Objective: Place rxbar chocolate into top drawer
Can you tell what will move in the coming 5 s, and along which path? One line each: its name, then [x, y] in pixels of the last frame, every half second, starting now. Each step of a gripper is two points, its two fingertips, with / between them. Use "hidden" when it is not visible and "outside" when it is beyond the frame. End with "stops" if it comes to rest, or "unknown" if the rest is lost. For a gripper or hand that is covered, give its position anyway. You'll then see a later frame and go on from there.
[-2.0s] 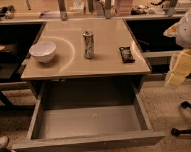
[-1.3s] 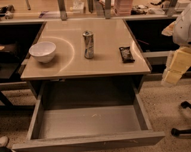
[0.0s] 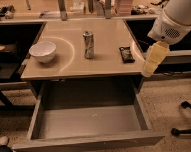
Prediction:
robot gripper: [146, 75]/[148, 36] [142, 66]/[155, 37] [139, 61]/[155, 37] [134, 58]/[151, 36] [125, 56]/[142, 37] [116, 53]/[133, 38] [113, 52]/[131, 39] [114, 55]/[131, 43] [115, 58]/[132, 45] [114, 60]/[131, 48] [113, 62]/[129, 50]

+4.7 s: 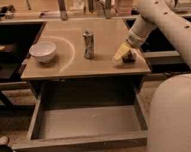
black chocolate rxbar: [127, 55] [127, 55] [127, 55] [126, 55] [125, 58] [125, 58] [125, 58] [125, 58] [133, 59] [136, 60] [136, 64]
robot gripper: [114, 61]/[130, 49] [112, 63]/[128, 50] [113, 63]/[127, 52] [116, 62]/[125, 54] [118, 60]/[121, 56] [118, 60]/[121, 56] [118, 60]/[121, 56] [118, 60]/[121, 56] [127, 60]/[130, 57] [130, 60]/[133, 57] [130, 64]/[133, 61]

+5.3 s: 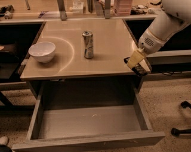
black chocolate rxbar: [136, 67] [128, 75] [124, 80] [118, 86] [105, 95] [103, 98] [99, 106] [97, 108] [95, 107] stops
robot gripper: [129, 67]/[132, 64] [121, 76]/[124, 73] [118, 80]/[121, 77] [111, 85]/[115, 82] [98, 94]/[101, 91] [97, 96]/[100, 93] [94, 104]/[97, 101] [92, 105]/[95, 103] [90, 105]/[93, 102] stops

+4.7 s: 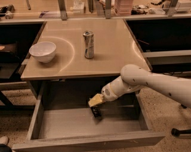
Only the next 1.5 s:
robot gripper: [90, 105]/[93, 103] [87, 105]/[95, 102] [85, 105]/[97, 101] [84, 105]/[98, 100]

